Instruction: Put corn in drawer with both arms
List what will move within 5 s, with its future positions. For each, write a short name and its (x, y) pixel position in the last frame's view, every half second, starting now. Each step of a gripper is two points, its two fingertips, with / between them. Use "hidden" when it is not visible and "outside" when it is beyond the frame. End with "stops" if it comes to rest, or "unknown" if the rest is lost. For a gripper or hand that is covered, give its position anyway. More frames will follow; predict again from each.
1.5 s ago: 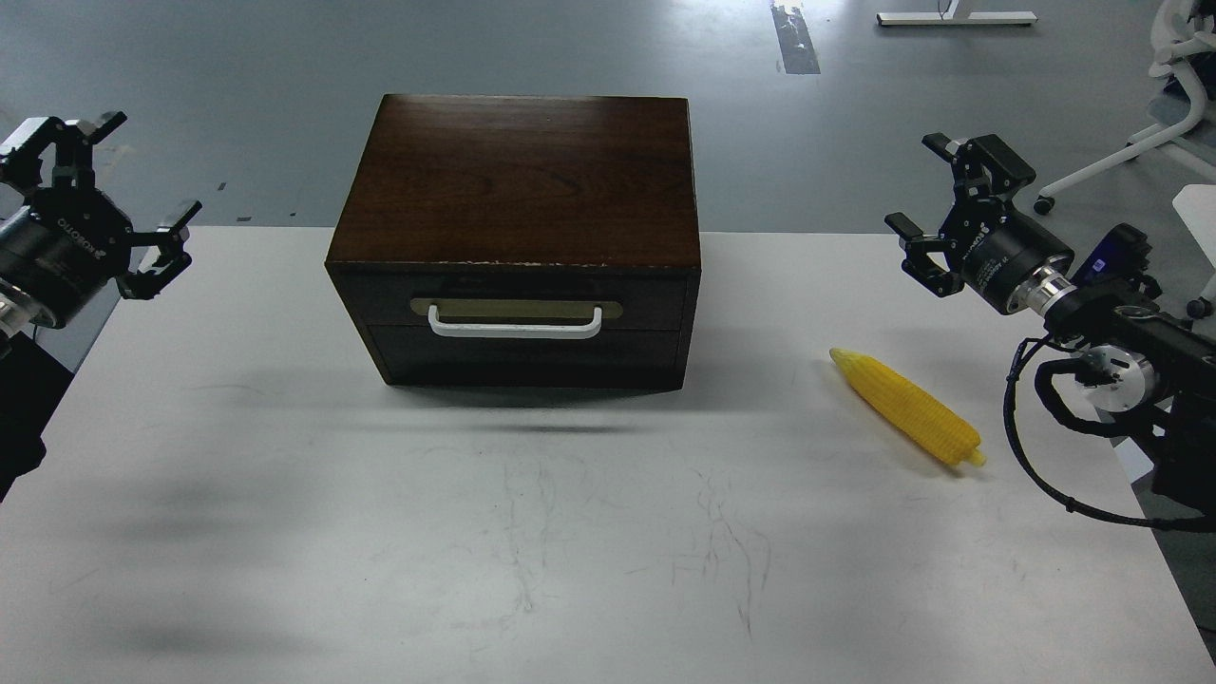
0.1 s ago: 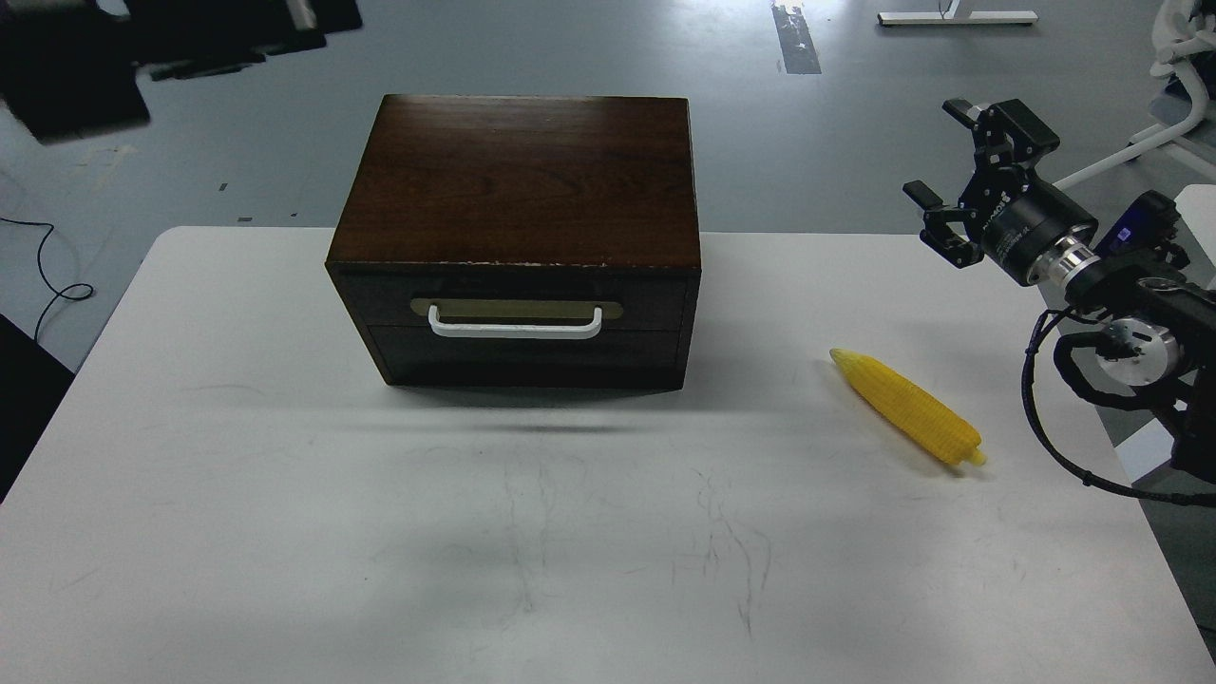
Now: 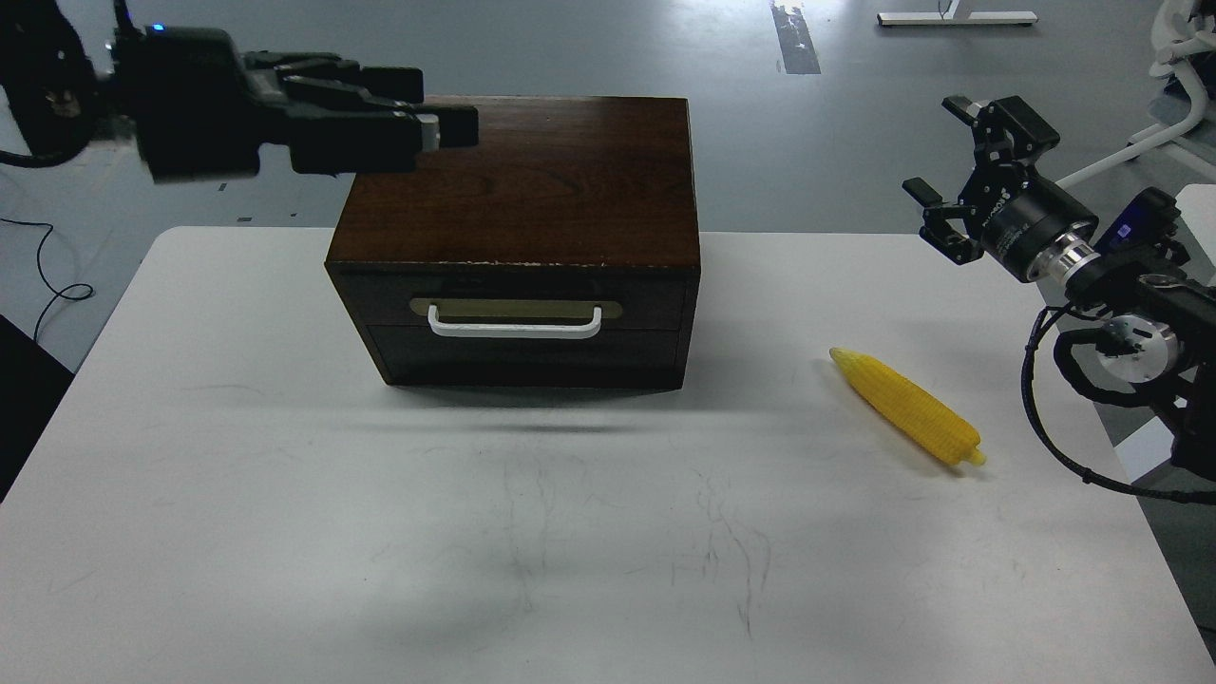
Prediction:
dark wooden drawer with white handle: (515, 293) (515, 293) (515, 293) (515, 293) (515, 293) (515, 293) (515, 293) (515, 293) (515, 295) (513, 312) (507, 331)
robot's left gripper: (455, 96)/(410, 73) (569, 311)/(537, 223) (544, 381)/(525, 295) (536, 393)/(519, 311) (535, 400)/(519, 319) (536, 392)/(519, 312) (532, 400)/(515, 320) (539, 411)/(523, 331) (543, 419)/(529, 339) (554, 463)/(548, 377) (528, 489)/(525, 400)

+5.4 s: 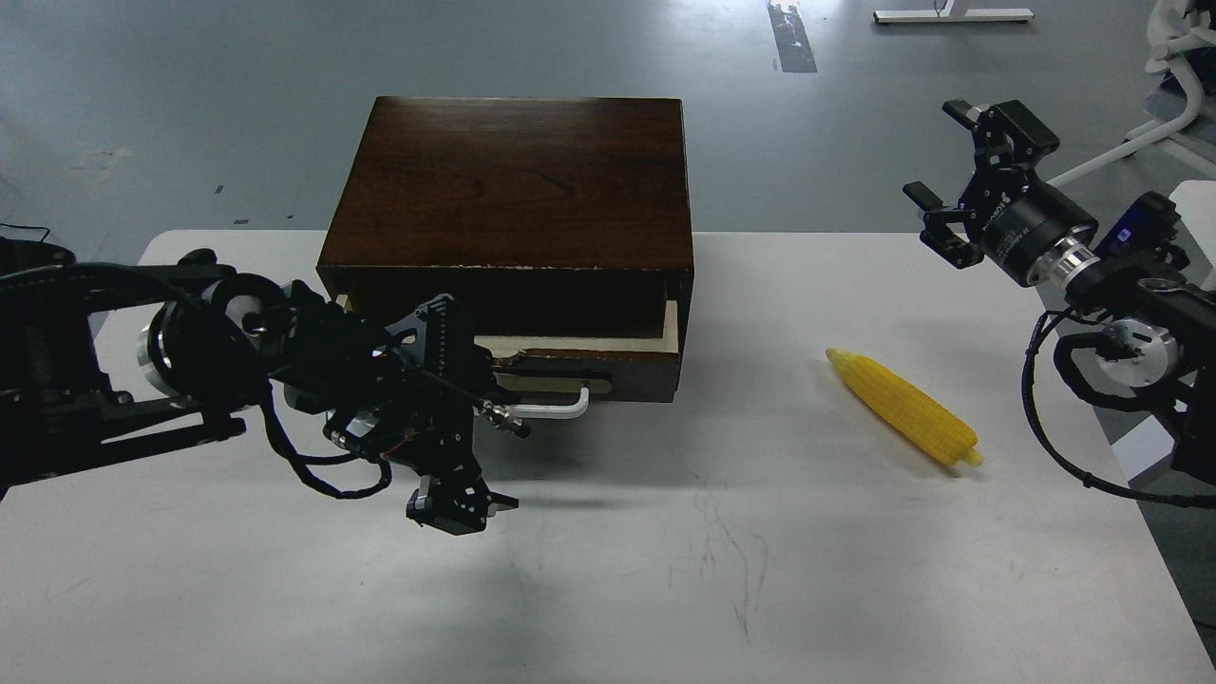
robot's left gripper: (510, 528)/(512, 436) (497, 550)/(502, 455) (500, 534)/(503, 440) (519, 517)/(522, 423) (529, 499)/(531, 405) (574, 442)/(567, 345) (496, 26)/(464, 52) outside/(242, 49) (147, 22)/(228, 114) outside/(227, 93) outside/(228, 93)
robot's right gripper: (948, 106)/(909, 182) (948, 106)/(909, 182) (947, 107)/(908, 183) (948, 106)/(909, 182) (948, 106)/(909, 182) (947, 107)/(908, 183) (962, 99)/(921, 176) (980, 100)/(938, 176) (960, 131)/(969, 195) (895, 307)/(954, 298) (885, 398)/(941, 372)

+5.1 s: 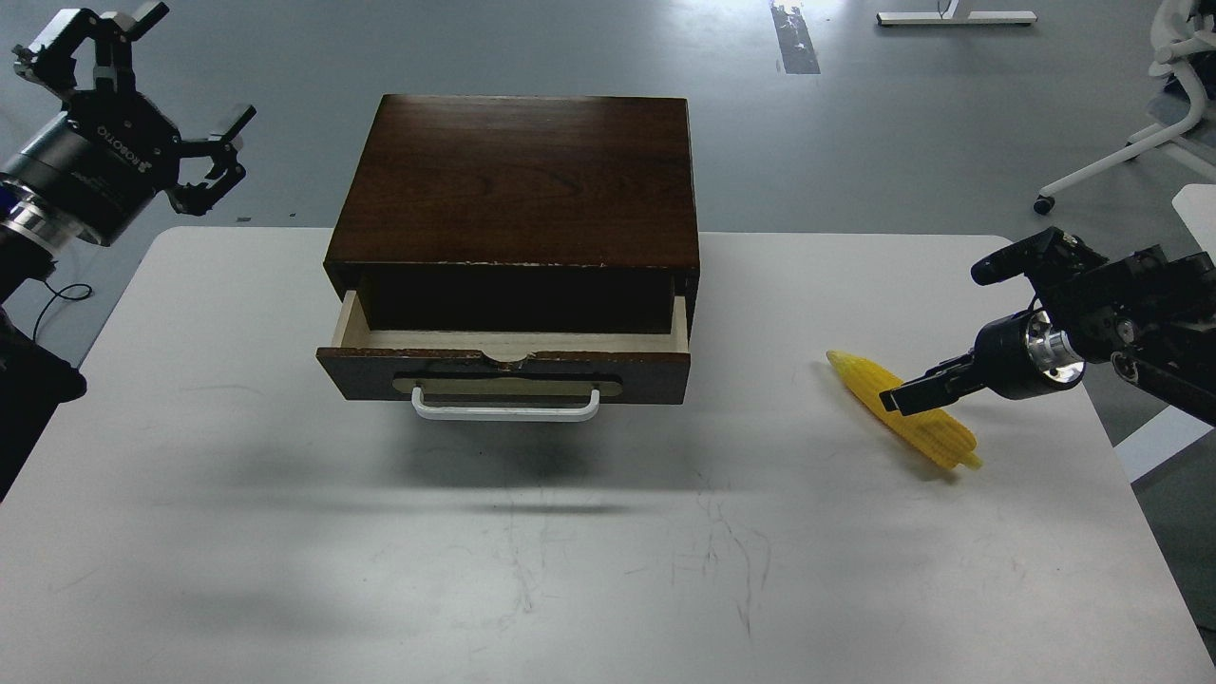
yellow corn cob: (906, 410) (906, 410) (910, 397) (728, 151) (533, 242) (504, 273) (515, 286) (525, 308) (535, 322) (539, 335) (543, 341)
robot's left gripper: (140, 0)/(230, 93) outside/(224, 89) outside/(223, 90) outside/(221, 87) outside/(207, 81) outside/(194, 73) outside/(183, 68) stops
robot's right gripper: (884, 402)/(939, 375) (889, 411)/(916, 395) (900, 390)/(909, 385) (725, 160)/(734, 149) (536, 261)/(541, 246) (514, 290)/(517, 274) (529, 300)/(532, 279) (533, 328)/(538, 298) (543, 344)/(550, 301) stops

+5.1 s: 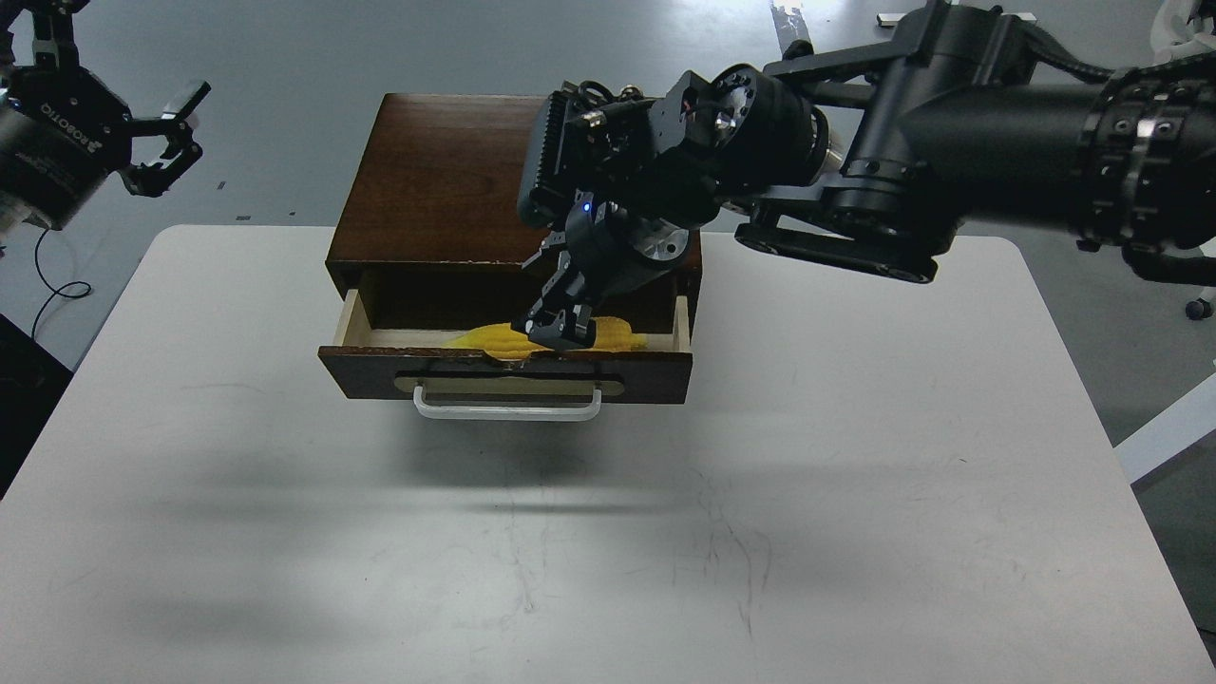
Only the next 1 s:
robot's left gripper: outside/(181, 68) outside/(187, 75) (114, 0)/(208, 93)
robot's right gripper: (525, 334)/(535, 280) (517, 17)/(589, 11) outside/(830, 39)

